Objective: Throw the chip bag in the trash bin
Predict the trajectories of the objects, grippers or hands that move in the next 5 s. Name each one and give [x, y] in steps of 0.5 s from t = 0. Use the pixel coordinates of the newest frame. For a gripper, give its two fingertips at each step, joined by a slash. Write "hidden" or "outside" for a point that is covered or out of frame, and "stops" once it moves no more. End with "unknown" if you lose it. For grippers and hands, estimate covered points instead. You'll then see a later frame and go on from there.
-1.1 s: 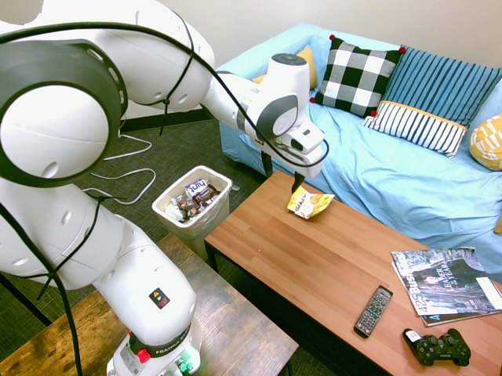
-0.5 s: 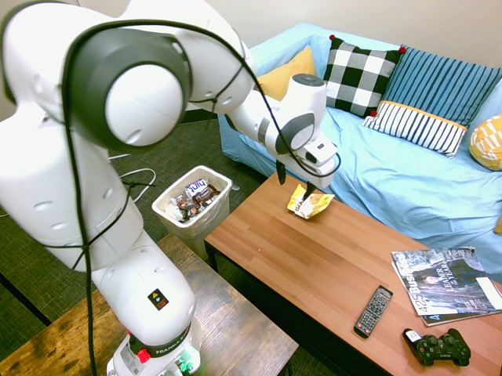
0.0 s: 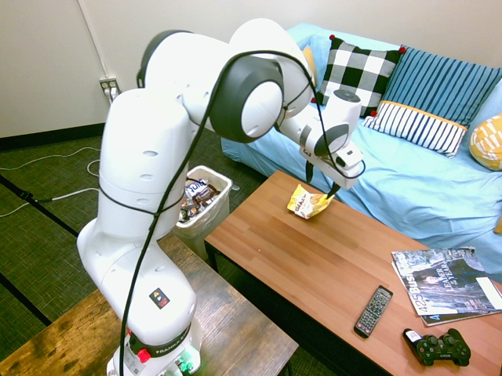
yellow chip bag: [309, 203] [309, 203] [308, 203] [306, 201] [304, 200] [303, 199] [305, 197] [270, 153] [210, 155] [195, 180] [196, 191]
gripper: [329, 196]/[311, 181] [334, 205]/[319, 190] [325, 211]/[311, 196] [320, 212]/[306, 196] [318, 210]/[307, 197] [319, 209]/[313, 202] [321, 200]/[320, 199] [282, 145]/[282, 145] [222, 143]/[222, 143] [205, 166]/[205, 166] [203, 169]/[200, 168]

